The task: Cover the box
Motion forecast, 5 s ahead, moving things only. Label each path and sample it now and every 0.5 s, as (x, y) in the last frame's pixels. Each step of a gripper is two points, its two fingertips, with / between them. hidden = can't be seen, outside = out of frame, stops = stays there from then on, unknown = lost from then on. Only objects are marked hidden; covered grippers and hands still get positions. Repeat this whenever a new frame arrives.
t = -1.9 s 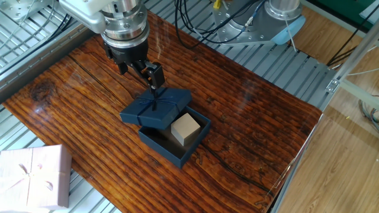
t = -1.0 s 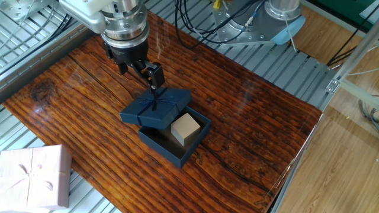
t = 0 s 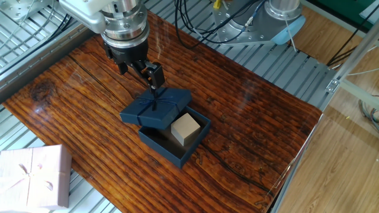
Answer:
gripper: (152, 89)/(126, 71) (152, 89)/(126, 71) (123, 94)/(122, 93) (114, 101)/(113, 100) (134, 100)/(133, 100) (145, 98)/(142, 95) (156, 108)/(147, 102) (167, 115)/(157, 107) (174, 117)/(156, 105) (172, 125)/(155, 111) (170, 125)/(156, 111)

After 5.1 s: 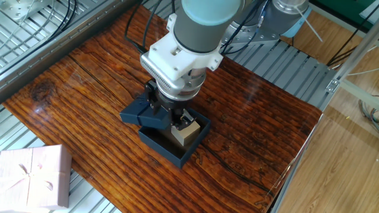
dark blue box lid with ribbon: (156, 108) (156, 108) (156, 108) (156, 108) (156, 108) (156, 108) (156, 108) (156, 108) (156, 108) (158, 101) (159, 98)
gripper: (170, 126)/(156, 112) (169, 123)/(155, 108) (169, 124)/(156, 111) (163, 125)/(150, 113) (157, 119)/(144, 108) (161, 116)/(146, 105) (169, 118)/(156, 106) (170, 124)/(158, 110) (170, 133)/(155, 114) (171, 135)/(156, 117) (175, 129)/(160, 113)

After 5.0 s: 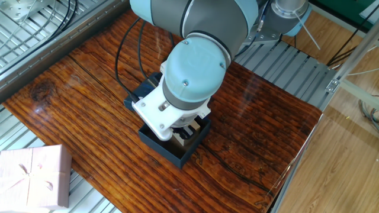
dark blue box lid with ribbon: (159, 98) (160, 98) (160, 99) (160, 99) (160, 99) (160, 98) (159, 98) (157, 93) (155, 90) (156, 93) (156, 95)
gripper: (176, 129)/(161, 112) (177, 127)/(162, 111) (174, 123)/(158, 107) (175, 121)/(158, 106) (177, 122)/(162, 107) (172, 115)/(158, 100) (171, 119)/(158, 104) (170, 122)/(157, 108) stops

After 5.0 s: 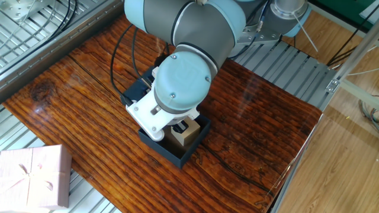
dark blue box lid with ribbon: (156, 95) (156, 96) (153, 98) (152, 98) (156, 97) (162, 96) (163, 99) (163, 102) hidden hidden hidden
gripper: (169, 122)/(156, 107) (167, 119)/(157, 107) (167, 115)/(159, 106) (169, 114)/(161, 105) (174, 120)/(166, 109) (173, 127)/(163, 114) (173, 137)/(163, 123) (177, 146)/(168, 131) (176, 144)/(167, 129) (174, 125)/(168, 116) (175, 133)/(159, 118)

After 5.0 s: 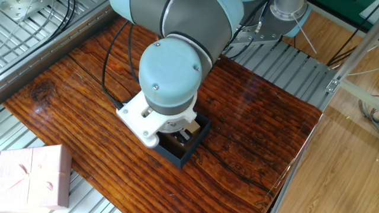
dark blue box lid with ribbon: hidden (158, 100) (157, 100) (155, 100) (152, 101) (150, 104) (155, 106) (161, 113) (163, 120) (164, 122) (163, 123)
gripper: (175, 133)/(160, 118) (169, 127)/(152, 113) (166, 122)/(149, 109) (164, 125)/(146, 111) (158, 125)/(145, 115) (161, 118)/(152, 110) (168, 119)/(157, 109) (174, 128)/(163, 119) (177, 135)/(165, 125) (178, 138)/(166, 129) (188, 149)/(177, 139)

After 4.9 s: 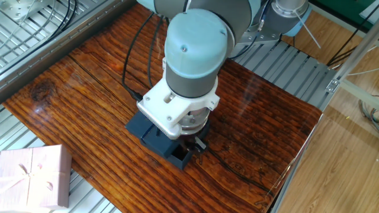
dark blue box lid with ribbon: (163, 123) (163, 123) (163, 123) (163, 123) (163, 123) (163, 123) (163, 123) (163, 123) (163, 123) (168, 126) (173, 129)
gripper: (186, 147)/(175, 137) (187, 149)/(177, 140) (158, 126)/(158, 125) (135, 106)/(134, 106) (122, 94)/(121, 94) (123, 96)/(121, 95) (129, 102)/(125, 100) (136, 107)/(132, 105) (140, 110)/(136, 108) (146, 111)/(142, 109) (151, 111)/(147, 109)

